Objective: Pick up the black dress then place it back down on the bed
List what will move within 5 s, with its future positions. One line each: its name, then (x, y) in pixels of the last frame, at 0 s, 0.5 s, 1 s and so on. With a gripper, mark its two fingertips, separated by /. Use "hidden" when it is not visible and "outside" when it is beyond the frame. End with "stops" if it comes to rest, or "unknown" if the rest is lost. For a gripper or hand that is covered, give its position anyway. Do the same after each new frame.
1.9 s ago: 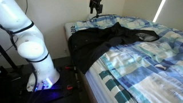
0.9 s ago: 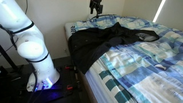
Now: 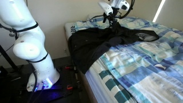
black dress: (104, 41) (104, 41) (104, 41) (104, 41) (104, 41) (104, 41) (104, 41) (105, 40) (108, 38) (111, 35) (113, 35)
gripper: (109, 30)/(104, 23) (110, 32)/(103, 25) (115, 33)/(107, 26) (115, 33)/(106, 28) (119, 36)/(109, 31) (120, 42)/(111, 37) (119, 40)/(114, 37) (118, 34)/(117, 34) (121, 25)/(120, 25) (123, 15)/(122, 15) (122, 12)/(121, 12)

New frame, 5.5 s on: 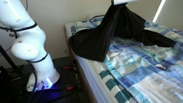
black dress: (115, 34) (114, 35) (113, 36) (110, 37) (109, 38) (108, 38) (107, 38) (107, 29) (110, 22) (117, 18) (117, 24)
gripper: (120, 9)/(119, 10) (118, 10)/(118, 11) (116, 12)/(115, 12) (113, 14)/(112, 14) (104, 12)/(103, 12) (103, 11)/(102, 11) (104, 11)/(103, 11) outside outside outside outside

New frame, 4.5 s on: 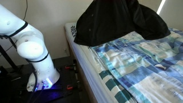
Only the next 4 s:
black dress: (117, 18) (117, 24) (118, 30) (117, 36) (111, 37) (109, 38) stops
gripper: outside outside outside (110, 9)/(109, 9) (91, 18)/(91, 19) (85, 27)/(84, 27) (86, 25)/(80, 25) (86, 14)/(76, 15) (86, 7)/(75, 9)

